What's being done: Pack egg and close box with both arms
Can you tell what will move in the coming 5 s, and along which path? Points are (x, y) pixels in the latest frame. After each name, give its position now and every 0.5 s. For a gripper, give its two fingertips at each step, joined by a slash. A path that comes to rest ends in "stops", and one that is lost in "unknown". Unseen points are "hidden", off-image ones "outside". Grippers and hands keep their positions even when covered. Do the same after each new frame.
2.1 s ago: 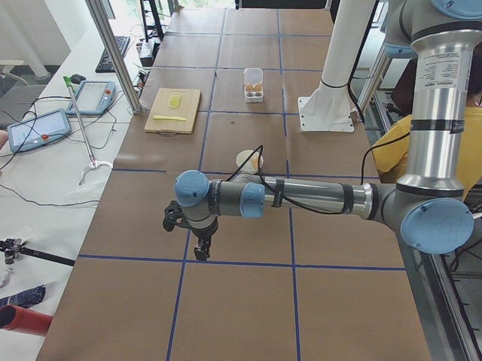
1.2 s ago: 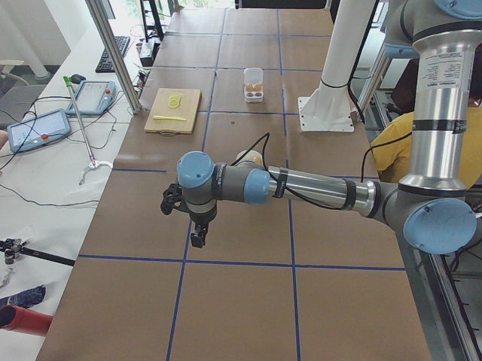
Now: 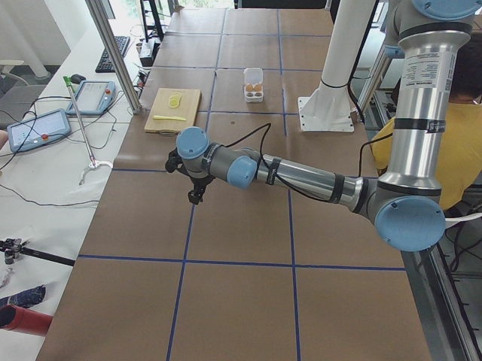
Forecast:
robot's left gripper: (203, 194)/(215, 174) (220, 165)/(236, 151) (234, 154)/(250, 144) (240, 155)/(255, 149) (247, 159)/(261, 153) (245, 160)/(259, 155) (242, 163)/(256, 158) stops

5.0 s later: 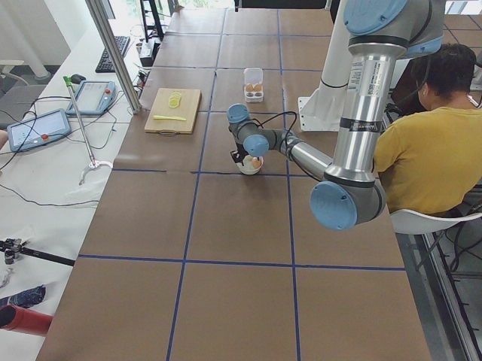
brown egg: (256, 162) (256, 162) (256, 163) (255, 163) (255, 162) (255, 159) (255, 156) (238, 130) hidden hidden hidden
robot's left gripper: (243, 165)/(257, 160) (244, 165)/(258, 160) (245, 165)/(260, 160) (246, 166)/(260, 161) (247, 167)/(260, 163) (251, 167)/(260, 164) (250, 160)/(259, 156) (231, 137)/(240, 132) (231, 115)/(238, 109) (244, 100)/(248, 93) (250, 91)/(253, 85)

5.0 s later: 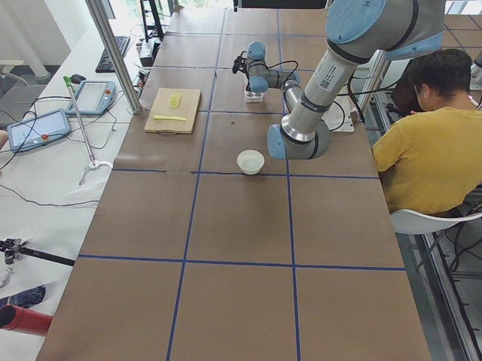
robot's left gripper: (250, 91)/(253, 85) (253, 91)/(256, 84) (253, 91)/(256, 84) (250, 93)/(256, 80) (246, 91)/(252, 77) (232, 98)/(240, 84) (210, 115)/(220, 101) (197, 131)/(210, 118) (196, 134)/(209, 121) (195, 135)/(208, 122) (187, 146)/(202, 135)
robot's right gripper: (236, 11)/(235, 6) (236, 11)/(235, 7) (236, 12)/(235, 7) (236, 12)/(235, 7) (237, 14)/(236, 10) (234, 25)/(234, 21) (232, 51)/(233, 48) (236, 80)/(239, 77) (238, 88)/(242, 84) (239, 85)/(243, 81) (246, 81)/(249, 76)

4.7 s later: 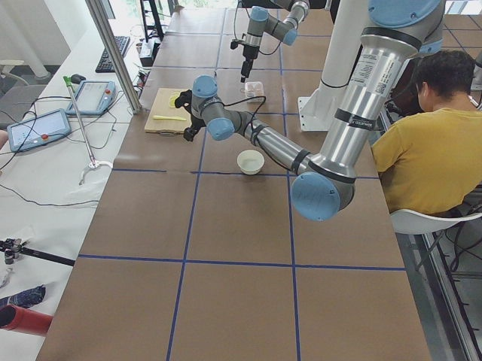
robot's left gripper: (192, 138)/(206, 126) (182, 154)/(199, 143) (175, 176)/(195, 166) (159, 206)/(182, 196) (148, 230)/(172, 216) (164, 230)/(180, 207) (169, 230)/(184, 207) (167, 224)/(183, 202) (168, 223)/(184, 201) (174, 228)/(189, 205) (180, 244)/(193, 220)
robot's right gripper: (242, 83)/(245, 79) (245, 77)/(249, 71) (240, 58)/(242, 52) (233, 29)/(232, 22) (229, 10)/(227, 3) (227, 6)/outside (228, 7)/(226, 1) (230, 8)/(228, 3) (232, 9)/(230, 4) (233, 10)/(231, 5) (235, 11)/(234, 6)

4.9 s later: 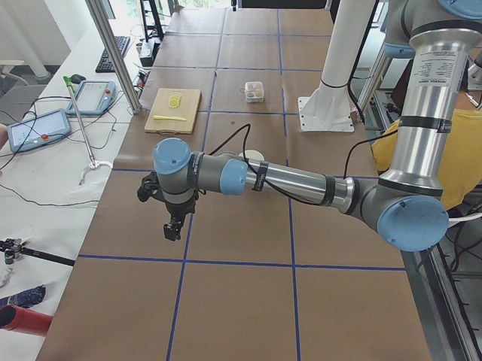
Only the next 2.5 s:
robot's left gripper: (177, 236)/(191, 213) (182, 252)/(194, 227) (184, 254)/(195, 229) (184, 253)/(196, 227) (185, 251)/(197, 226) (182, 245)/(195, 221)

